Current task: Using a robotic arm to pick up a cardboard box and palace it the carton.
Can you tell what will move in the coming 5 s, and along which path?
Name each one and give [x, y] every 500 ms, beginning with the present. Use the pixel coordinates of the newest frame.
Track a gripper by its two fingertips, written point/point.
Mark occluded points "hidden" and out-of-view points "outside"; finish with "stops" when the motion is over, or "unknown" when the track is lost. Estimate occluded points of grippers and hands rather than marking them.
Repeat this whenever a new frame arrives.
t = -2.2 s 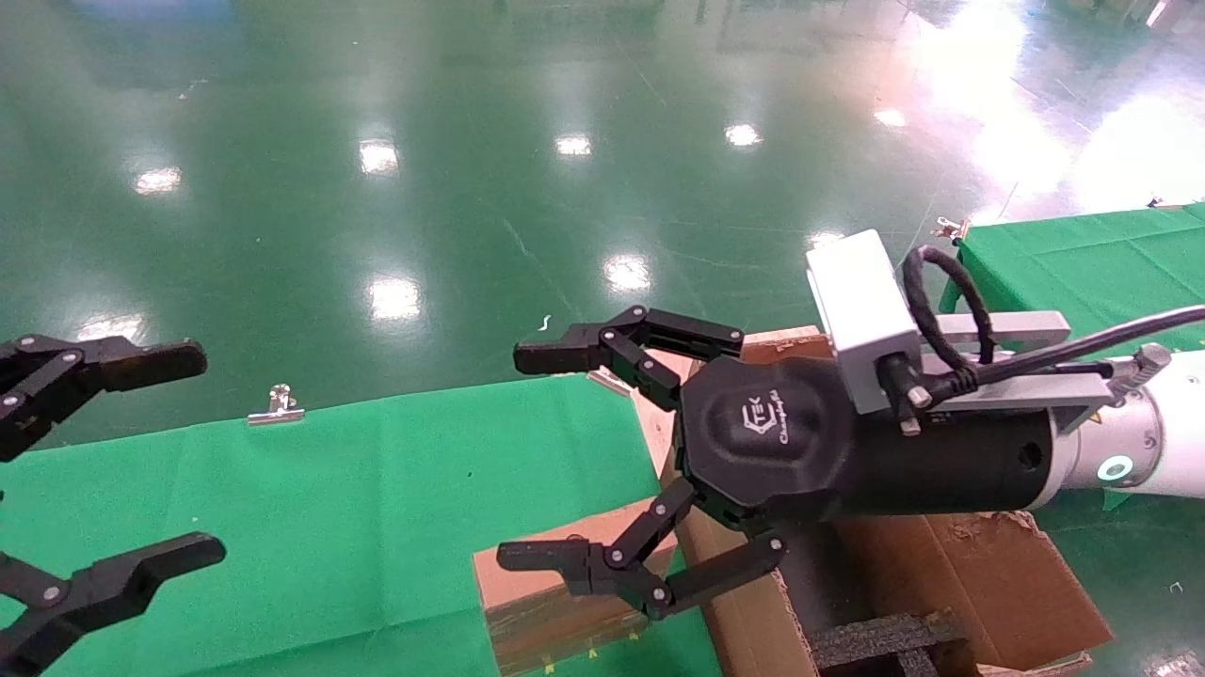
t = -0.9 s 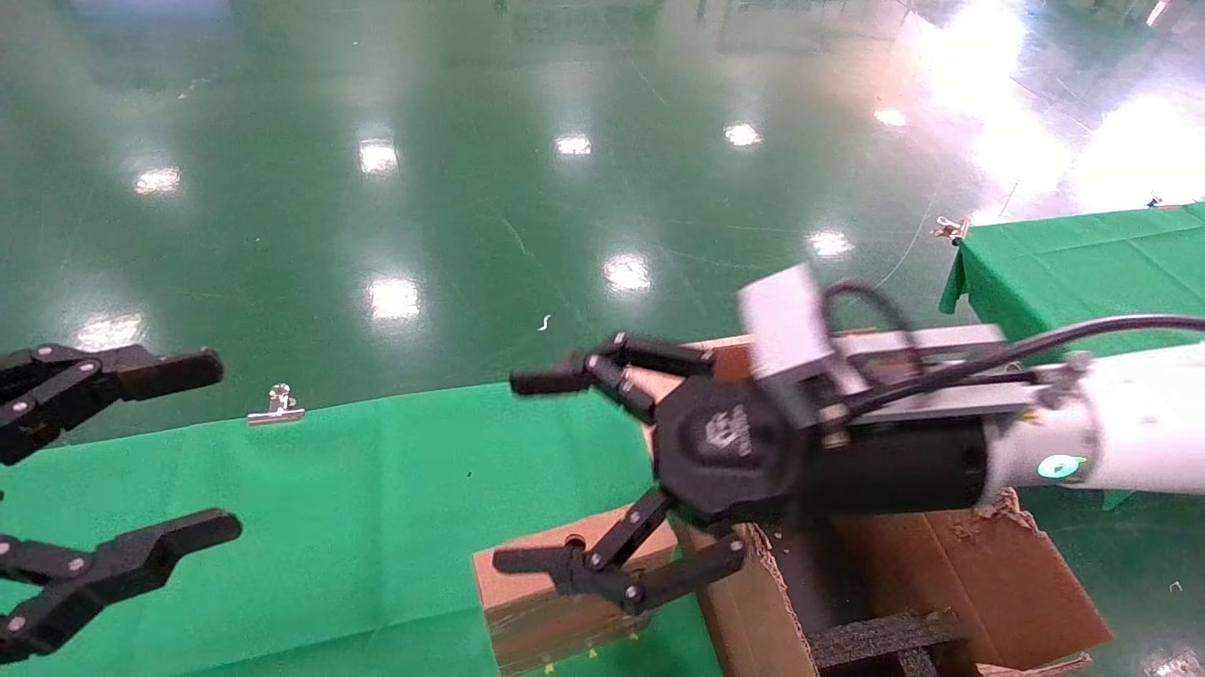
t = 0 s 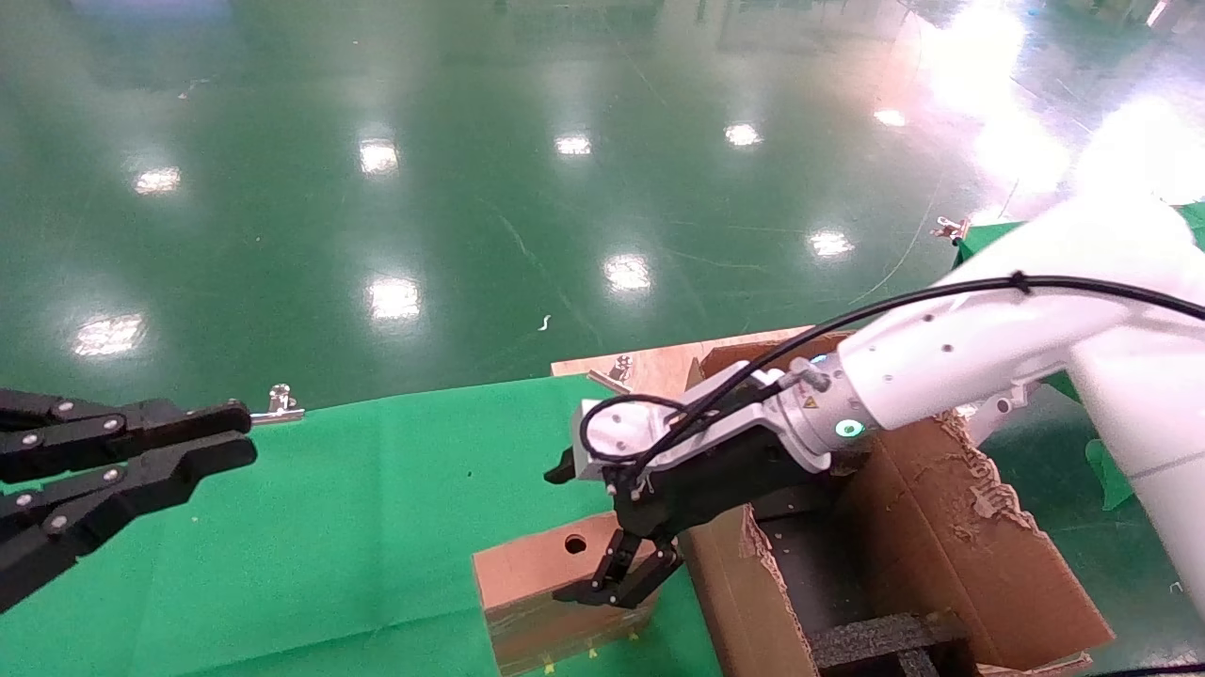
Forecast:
small cardboard box: [572, 589] [572, 589] [572, 589] [573, 589] [574, 590] [571, 507] [613, 357] [768, 325] [914, 397] [948, 436] [954, 450]
robot's left gripper: [105, 476]/[101, 440] [105, 462]/[104, 453] [105, 464]/[103, 450] [103, 487]/[96, 431] [84, 534]/[70, 401] [64, 563]/[49, 388] stops
robot's right gripper: [567, 590]/[555, 497] [605, 599]/[580, 514] [619, 596]/[590, 515] [612, 593]/[588, 525] [601, 580]/[589, 544] [583, 496]/[578, 475] [629, 332]/[627, 310] [802, 307]/[804, 286] [963, 401]/[967, 381] [979, 425]/[985, 406] [992, 447]/[1002, 434]

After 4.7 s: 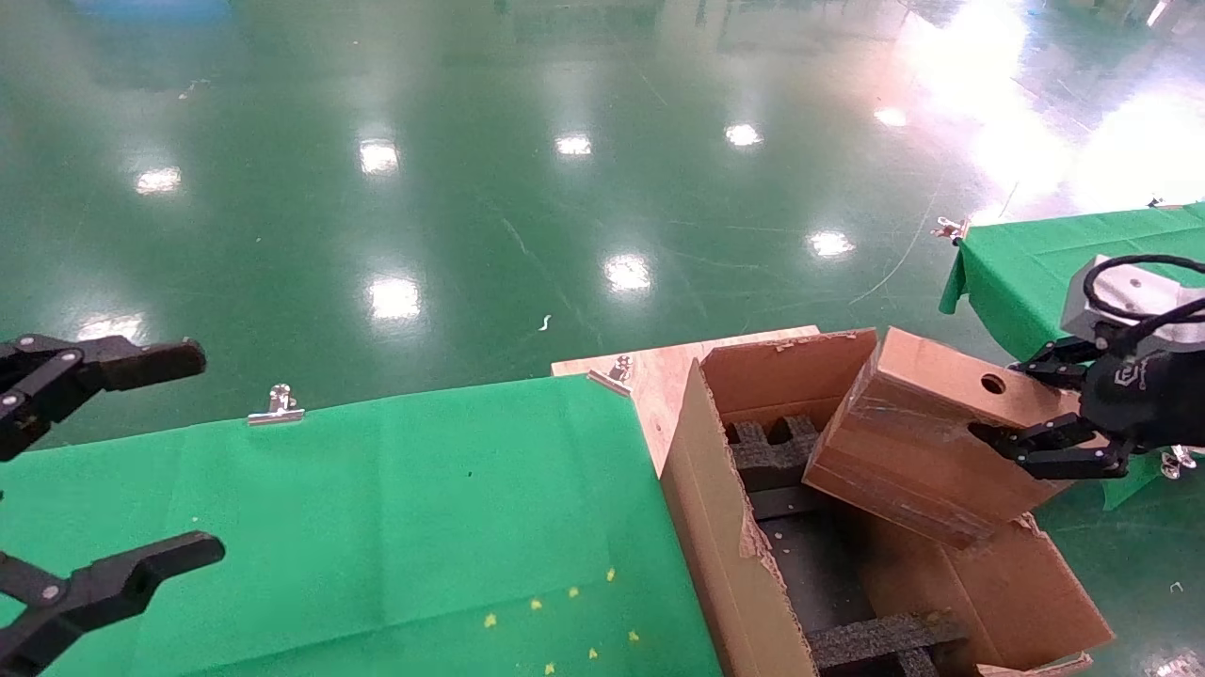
small cardboard box: [945, 436] [959, 460] [964, 473] [957, 475] [952, 481] [948, 488] [946, 495] [939, 495] [928, 508] [915, 504] [908, 524]
robot's right gripper: [981, 433]/[987, 416] [993, 448]/[1007, 438] [976, 449]/[992, 445] [970, 465]/[986, 461] [961, 491]/[977, 487] [964, 471]/[979, 467] [963, 475]/[978, 471] [957, 472]/[971, 469] [945, 486]/[958, 483] [931, 485]/[943, 481] [921, 519]/[932, 516]

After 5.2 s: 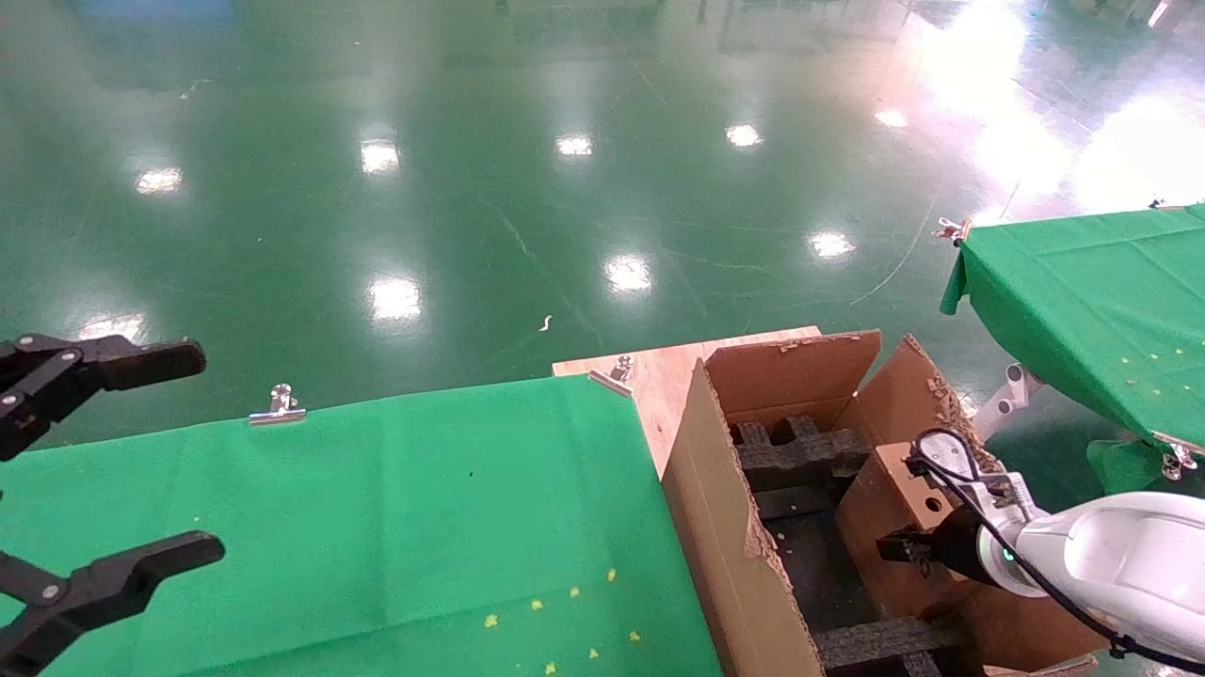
small cardboard box: [906, 532] [902, 542] [899, 536] [894, 534] [882, 542] [870, 549] stops
robot's right gripper: [917, 533]/[928, 530] [912, 554]/[923, 551] [910, 554]/[926, 549] [906, 537]/[942, 525] [857, 447]/[912, 427] [778, 315]/[837, 283] [766, 304]/[825, 270] [743, 344]/[798, 309] [671, 413]/[718, 370] [582, 472]/[619, 408] [510, 520]/[529, 404]

